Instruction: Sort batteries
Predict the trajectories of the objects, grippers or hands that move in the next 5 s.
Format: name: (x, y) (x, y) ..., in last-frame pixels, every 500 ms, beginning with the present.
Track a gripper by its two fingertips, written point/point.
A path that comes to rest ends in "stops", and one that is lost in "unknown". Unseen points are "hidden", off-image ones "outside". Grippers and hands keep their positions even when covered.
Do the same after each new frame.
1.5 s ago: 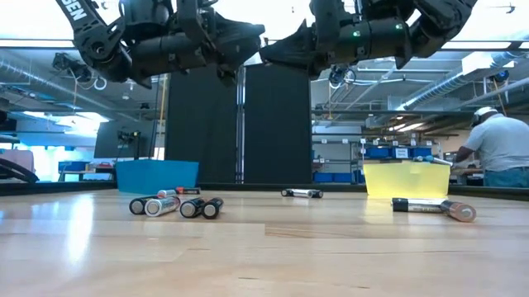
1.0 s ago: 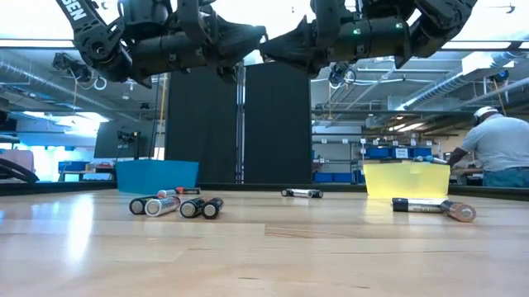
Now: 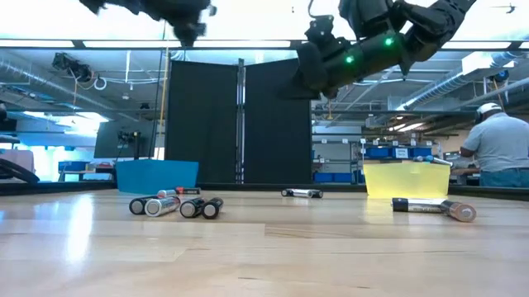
robot's left gripper: (213, 8)/(209, 3) (48, 38)/(40, 29) outside outside outside outside (80, 97)/(80, 96) (176, 105)/(176, 105) (188, 102)/(188, 102) (188, 100)/(187, 99) (189, 98)/(188, 98)
robot's right gripper: (274, 95)/(277, 97) (279, 106)/(280, 107) (281, 111)/(282, 111) (283, 114)/(283, 114) (283, 114)/(283, 114) (282, 114)/(284, 114) (287, 128)/(288, 128) (284, 145)/(284, 146) (259, 161)/(260, 165) (224, 177)/(237, 186) (213, 198)/(224, 194)

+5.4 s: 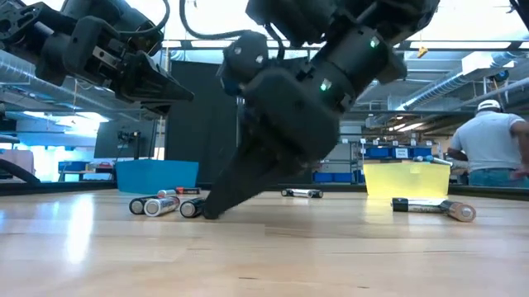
black and copper battery: hidden hidden hidden hidden hidden hidden (260, 110) (244, 105) (227, 100) (201, 105) (164, 132)
robot's left gripper: (191, 96)/(190, 96) (191, 97)/(191, 96) (202, 89)/(202, 89) (225, 97)/(225, 96) (258, 113)/(258, 102) (266, 109)/(267, 96) (260, 119)/(261, 105) (264, 111)/(264, 101) (257, 101)/(257, 98) (196, 109)/(197, 107) (154, 158)/(156, 158)
robot's right gripper: (207, 210)/(221, 204) (208, 217)/(220, 211) (252, 182)/(257, 179) (288, 130)/(291, 123) (272, 126)/(275, 116) (276, 132)/(279, 124) (260, 113)/(265, 106) (255, 110)/(260, 103) (264, 111)/(272, 98) (284, 137)/(284, 137) (288, 151)/(288, 150)

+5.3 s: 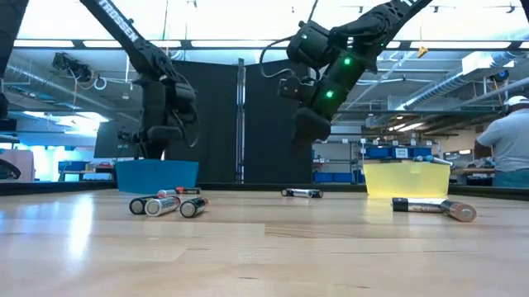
robot's left gripper: (153, 172)/(154, 172) (156, 182)/(157, 183) (157, 188)/(159, 188) (163, 169)/(168, 169) (199, 118)/(202, 117) (199, 89)/(200, 87) (197, 87)/(199, 86) (197, 88)/(199, 86) (198, 88)/(199, 86) (198, 85)/(199, 84) (198, 80)/(198, 79)
robot's right gripper: (288, 153)/(288, 153) (287, 152)/(287, 152) (286, 153)/(286, 153) (273, 146)/(273, 146) (234, 128)/(234, 128) (195, 152)/(198, 154) (187, 178)/(198, 177) (188, 179)/(196, 179) (189, 174)/(200, 176) stops

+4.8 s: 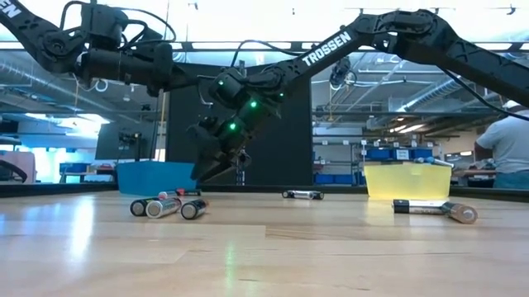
robot's left gripper: (198, 79)/(199, 77) (198, 85)/(198, 85) (183, 71)/(183, 71) (182, 75)/(183, 75) stops
robot's right gripper: (191, 174)/(200, 176) (189, 172)/(200, 176) (189, 176)/(197, 178) (188, 182)/(196, 183) (187, 182)/(194, 183) (187, 185)/(193, 185) (187, 185)/(192, 185) (185, 186)/(191, 186) (186, 187)/(190, 187) (184, 188)/(191, 187) (185, 193)/(188, 193)

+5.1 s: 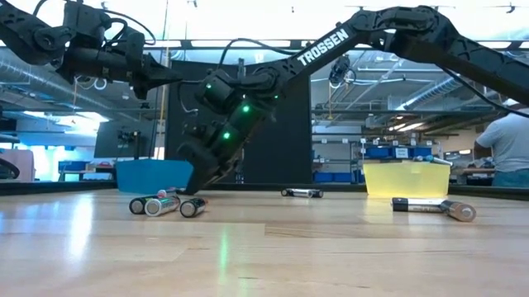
black and red battery: (182, 191) (207, 144) (258, 136) (347, 141) hidden hidden hidden hidden hidden hidden hidden
robot's left gripper: (182, 76)/(183, 76) (183, 74)/(183, 74) (183, 71)/(183, 71) (183, 72)/(183, 72) (183, 72)/(183, 72) (183, 72)/(183, 72) (183, 72)/(183, 72) (185, 75)/(185, 75) (198, 85)/(198, 84) (203, 92)/(203, 92) (203, 93)/(203, 93)
robot's right gripper: (188, 193)/(190, 193) (211, 144)/(214, 144) (261, 132)/(263, 132) (363, 132)/(366, 132) (408, 160)/(411, 159) (417, 186)/(421, 185) (413, 185)/(425, 182) (396, 130)/(402, 131) (332, 124)/(335, 128) (315, 181)/(325, 183) (316, 199)/(324, 199)

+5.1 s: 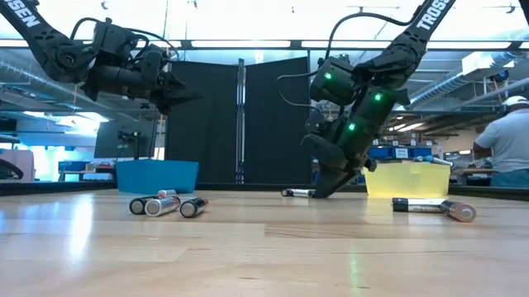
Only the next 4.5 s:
black and copper battery: (315, 194) (314, 194) (269, 144) (246, 77) (243, 64) (239, 60) (233, 62) (227, 64) hidden hidden
robot's left gripper: (203, 94)/(203, 94) (203, 95)/(203, 95) (219, 91)/(218, 91) (225, 71)/(222, 64) (242, 61)/(236, 49) (244, 47)/(242, 43) (244, 41)/(242, 38) (229, 57)/(227, 53) (186, 124)/(187, 123) (168, 172)/(169, 171)
robot's right gripper: (317, 199)/(322, 199) (318, 196)/(321, 196) (276, 146)/(279, 148) (250, 83)/(252, 86) (247, 67)/(248, 70) (246, 66)/(247, 68) (246, 70)/(253, 77) (262, 122)/(271, 123) (277, 143)/(278, 143) (280, 148)/(281, 148)

